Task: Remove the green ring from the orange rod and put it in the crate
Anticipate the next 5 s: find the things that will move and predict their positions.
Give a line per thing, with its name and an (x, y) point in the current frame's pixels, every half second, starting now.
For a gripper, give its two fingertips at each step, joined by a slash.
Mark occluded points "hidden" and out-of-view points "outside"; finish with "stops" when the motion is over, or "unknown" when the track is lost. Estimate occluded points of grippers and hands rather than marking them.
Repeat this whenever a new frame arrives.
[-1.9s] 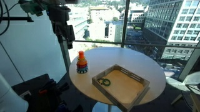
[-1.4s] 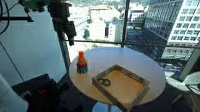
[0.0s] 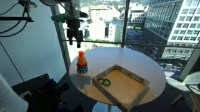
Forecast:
gripper: (78, 48)/(71, 45) (80, 47)/(73, 44) (81, 47)/(74, 44) (81, 51)/(74, 49) (79, 55)/(72, 51) (79, 58)/(72, 54) (79, 60)/(73, 56) (79, 60)/(73, 56) (80, 60)/(74, 56) (82, 60)/(76, 56) (83, 60)/(77, 56)

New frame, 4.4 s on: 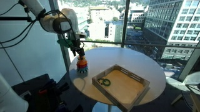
light green ring: (82, 58) (82, 58) (82, 58) (82, 58) (81, 56) (81, 52) (82, 48) (86, 49) (90, 54) (95, 59) (100, 65)
gripper: (82, 60)/(75, 57) (83, 60)/(77, 56) (84, 60)/(77, 57) (83, 61)/(78, 58) (83, 59)/(78, 57) (82, 54)/(78, 52) (83, 50)/(78, 48) (87, 51)/(82, 49) (89, 56)/(86, 53) (95, 62)/(92, 57) (99, 68)/(96, 63)

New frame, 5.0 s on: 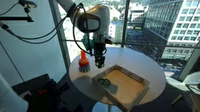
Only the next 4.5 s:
light green ring: (100, 65) (102, 70) (103, 76) (102, 80) (102, 82) stops
gripper: (99, 68)/(96, 63) (102, 73)/(100, 68) (102, 79)/(100, 73) (102, 81)/(100, 75) (101, 77)/(98, 70) (97, 68)/(93, 62) (88, 60)/(83, 55) (83, 51)/(78, 46) (79, 42)/(74, 39) (77, 38)/(74, 36)

